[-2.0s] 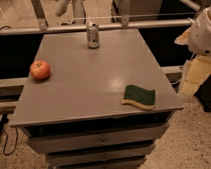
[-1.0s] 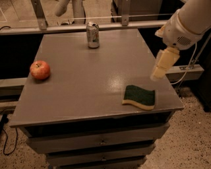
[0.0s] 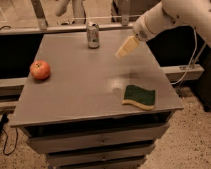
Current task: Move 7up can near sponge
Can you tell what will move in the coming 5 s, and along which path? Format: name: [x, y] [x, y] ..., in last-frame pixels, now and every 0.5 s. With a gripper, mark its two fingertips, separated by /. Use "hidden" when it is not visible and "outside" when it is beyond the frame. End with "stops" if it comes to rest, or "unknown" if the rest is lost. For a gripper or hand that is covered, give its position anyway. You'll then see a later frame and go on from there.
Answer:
silver 7up can: [93, 35] [93, 35] [93, 35] [93, 35] [93, 35] [93, 35] [95, 33] [103, 29] [108, 28] [112, 28] [115, 29]
yellow-fingered robot gripper: [117, 56]/[133, 26] [107, 51]/[124, 25] [97, 45]/[114, 23] [88, 41]/[106, 22] [81, 40]/[99, 22] [83, 37]/[91, 27] [85, 33]/[90, 26] [94, 29]/[99, 22] [99, 29]/[104, 21] [102, 30]/[107, 21] [105, 31]/[110, 21]

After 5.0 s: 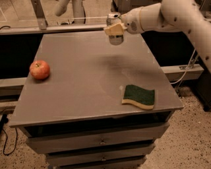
silver 7up can: [115, 29] [126, 38] [136, 49] [141, 56] [142, 64] [140, 67] [135, 68] [137, 72] stops
yellow-fingered robot gripper: [105, 31]/[110, 21] [115, 40]/[121, 29] [125, 51]/[132, 39] [129, 57]/[136, 45] [131, 64]/[138, 53] [128, 68]/[135, 57] [123, 71]/[131, 58] [122, 76]/[136, 52] [128, 71]/[145, 43] [138, 59]/[154, 29] [145, 42]/[162, 12]

